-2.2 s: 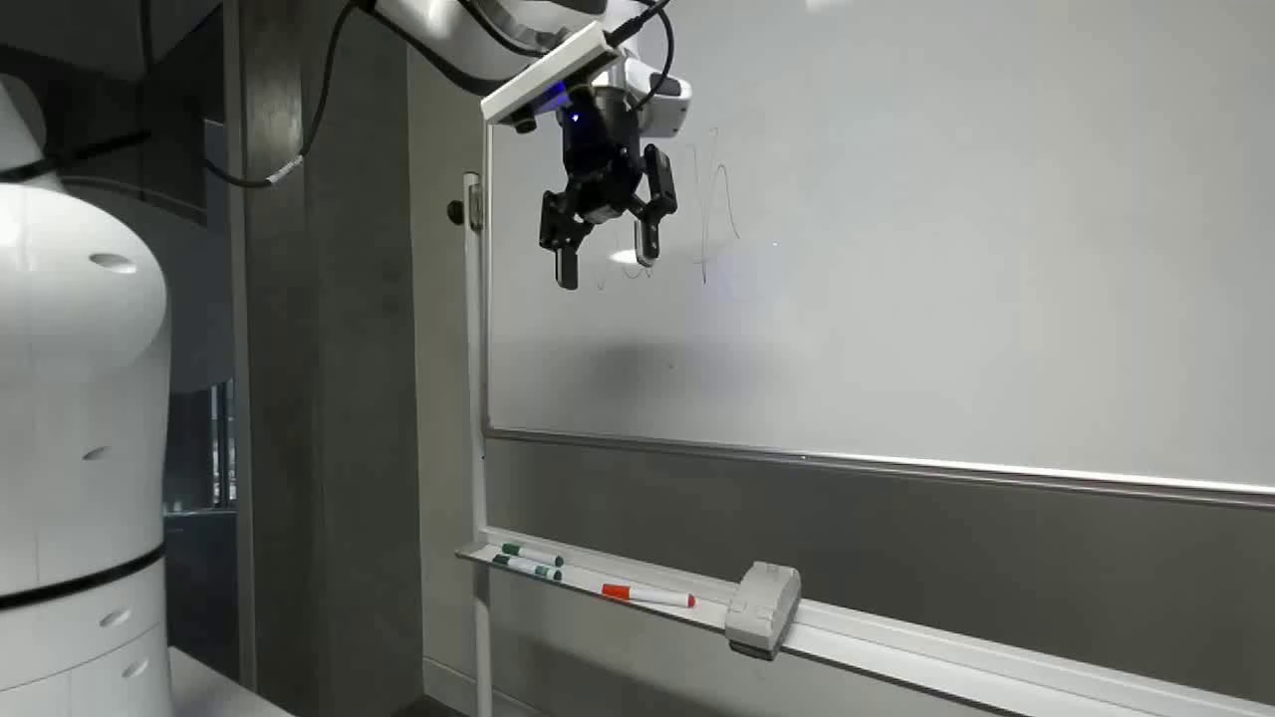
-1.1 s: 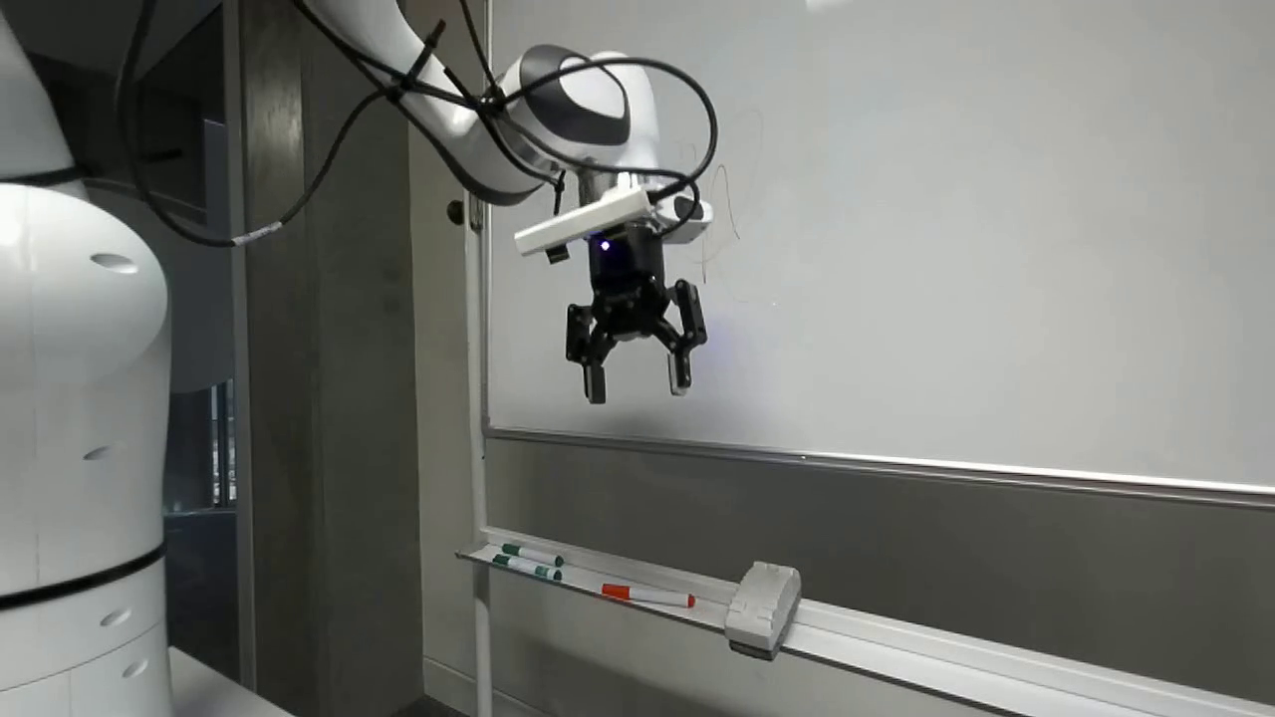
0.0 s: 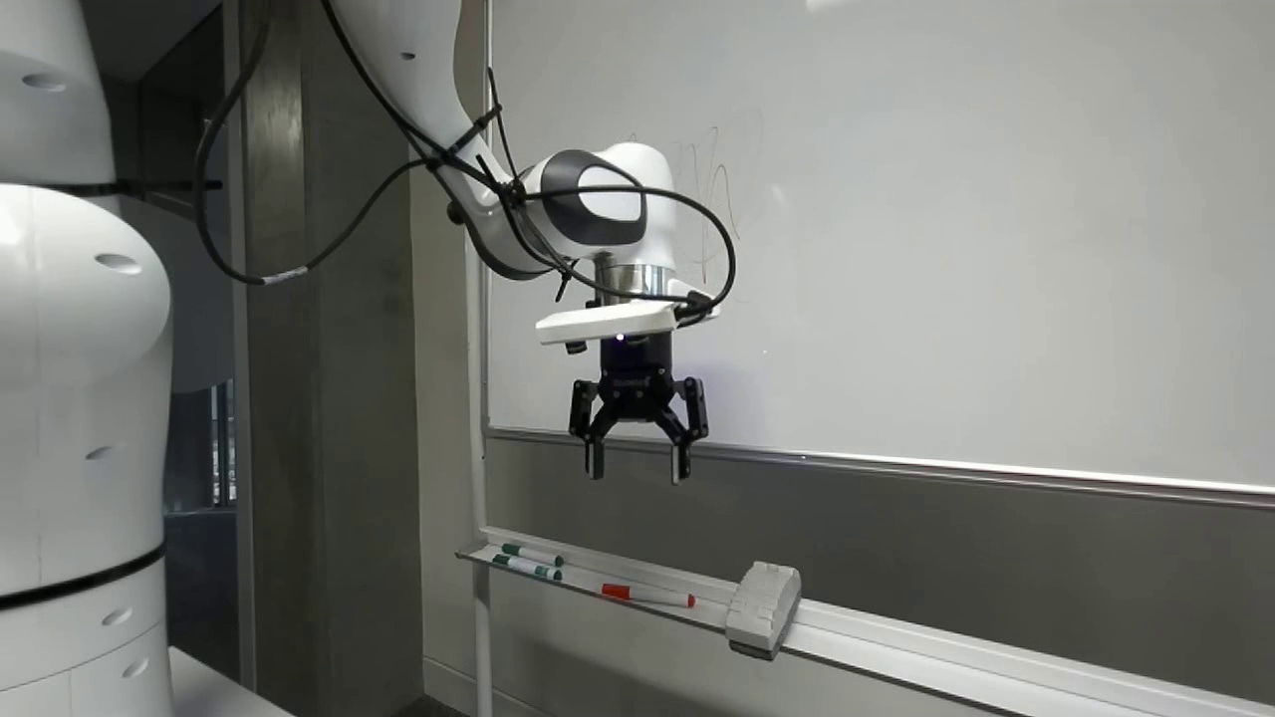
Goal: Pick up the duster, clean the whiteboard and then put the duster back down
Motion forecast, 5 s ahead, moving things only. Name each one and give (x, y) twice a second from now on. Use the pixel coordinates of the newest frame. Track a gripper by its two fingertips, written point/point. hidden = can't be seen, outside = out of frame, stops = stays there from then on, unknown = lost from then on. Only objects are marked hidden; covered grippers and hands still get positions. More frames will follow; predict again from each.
gripper: (680, 482)/(603, 478) (683, 579)/(606, 564) (728, 582)/(651, 574) (726, 581)/(649, 573) (726, 581)/(649, 573) (729, 575)/(653, 569) (761, 583)/(691, 580) (798, 609)/(730, 590) (803, 609)/(736, 591) (798, 624)/(733, 607) (788, 633)/(744, 621)

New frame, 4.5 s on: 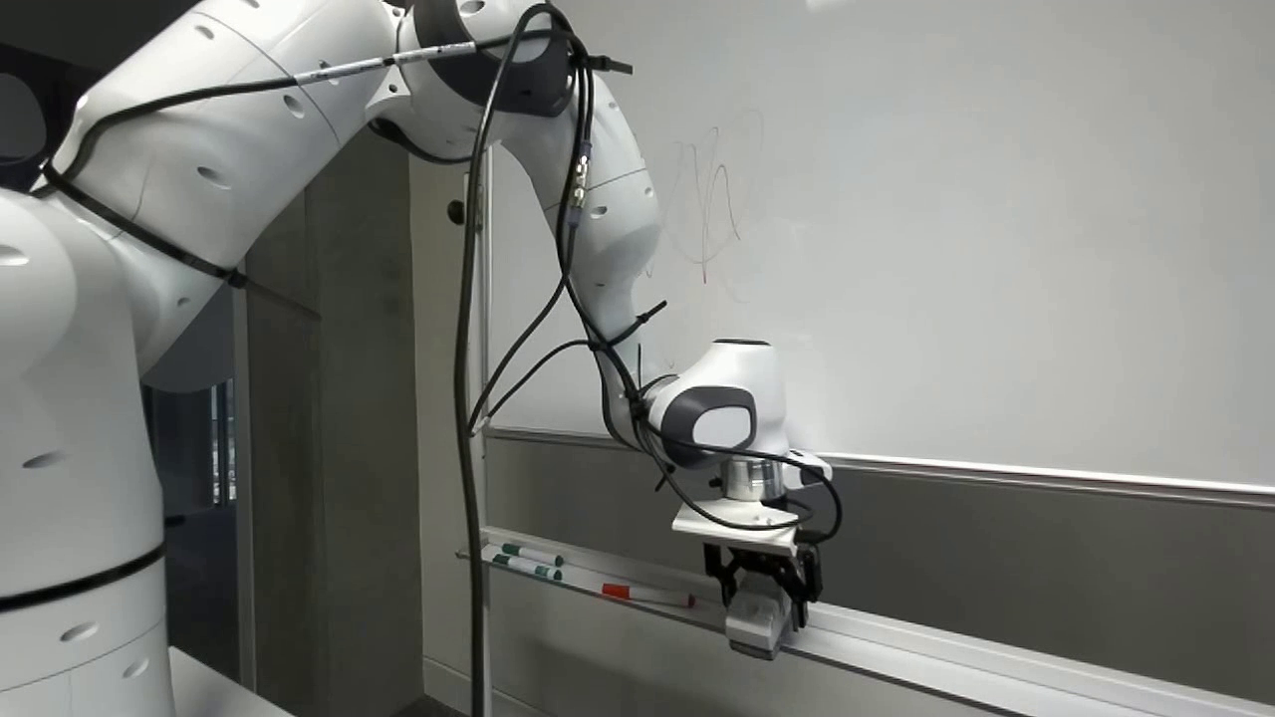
grey whiteboard duster: (763, 607) (764, 612) (764, 603) (737, 602) (694, 582) (672, 506) (668, 419) (672, 330) (663, 259) (656, 214) (654, 182)
gripper: (797, 625)/(734, 609) (788, 633)/(744, 621) (794, 623)/(749, 611) (765, 625)/(719, 612) (727, 606)/(679, 597) (686, 531)/(639, 531) (699, 427)/(656, 437) (699, 331)/(663, 347) (686, 265)/(651, 282) (673, 220)/(638, 239) (679, 177)/(644, 198)

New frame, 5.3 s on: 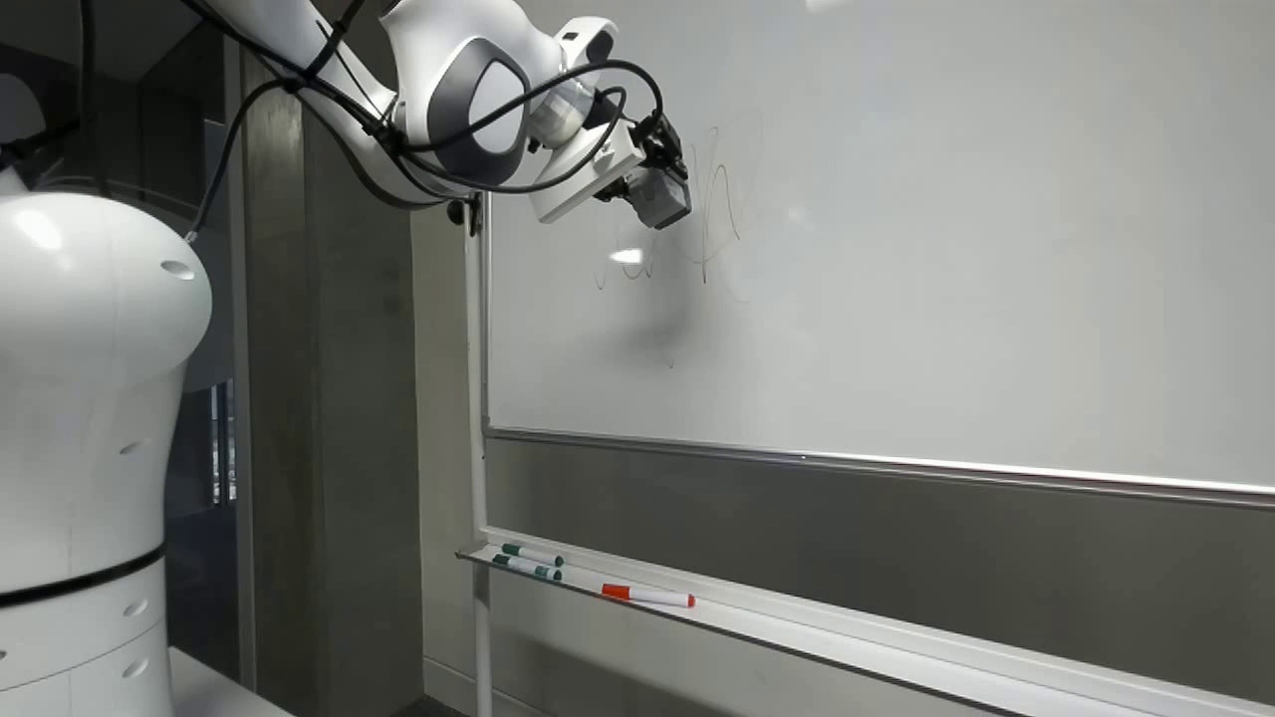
grey whiteboard duster: (659, 183) (659, 183) (659, 183) (659, 183) (659, 183) (661, 177) (666, 157) (673, 129) (697, 141) (699, 143) (664, 150)
gripper: (683, 179)/(647, 201) (682, 180)/(646, 201) (682, 180)/(646, 201) (682, 180)/(646, 201) (682, 180)/(646, 201) (683, 176)/(647, 197) (685, 151)/(650, 172) (694, 134)/(659, 150) (718, 158)/(685, 167) (718, 161)/(685, 167) (686, 166)/(654, 172)

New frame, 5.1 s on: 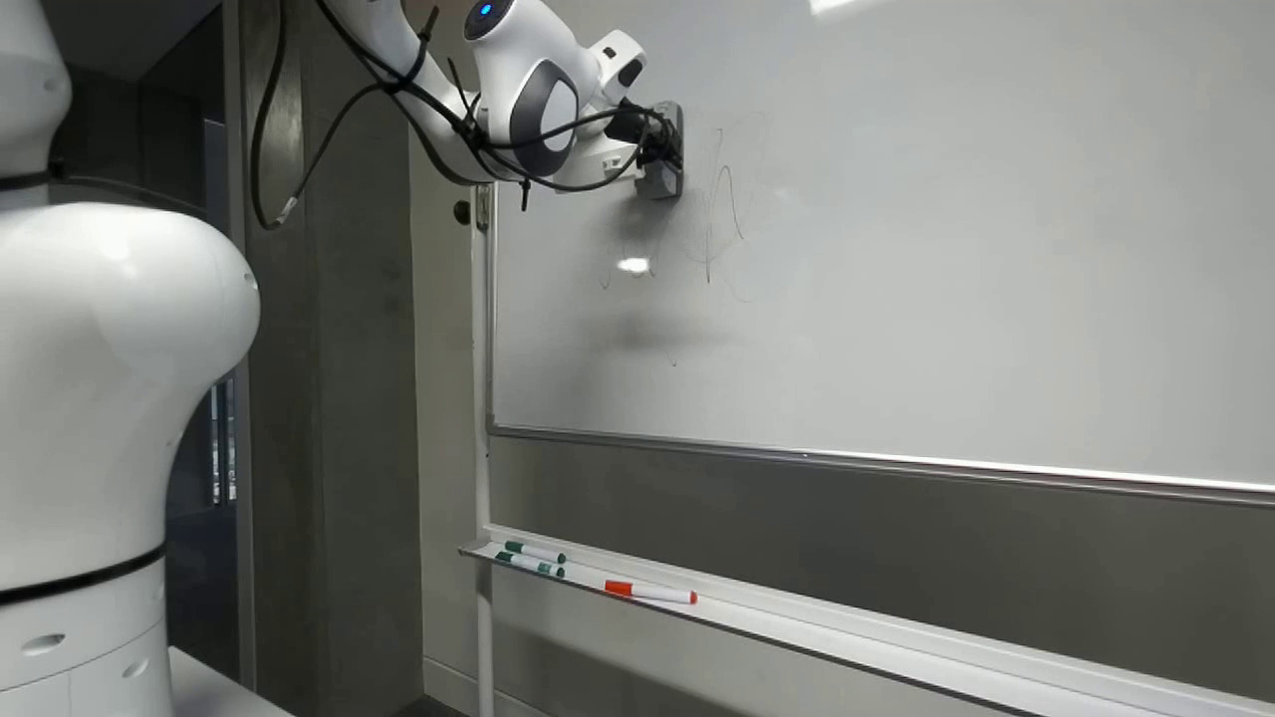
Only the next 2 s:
grey whiteboard duster: (659, 151) (600, 177) (564, 191) (596, 174) (661, 151)
gripper: (675, 168)/(643, 174) (579, 199)/(549, 203) (574, 205)/(544, 211) (611, 188)/(580, 195) (678, 162)/(646, 172)

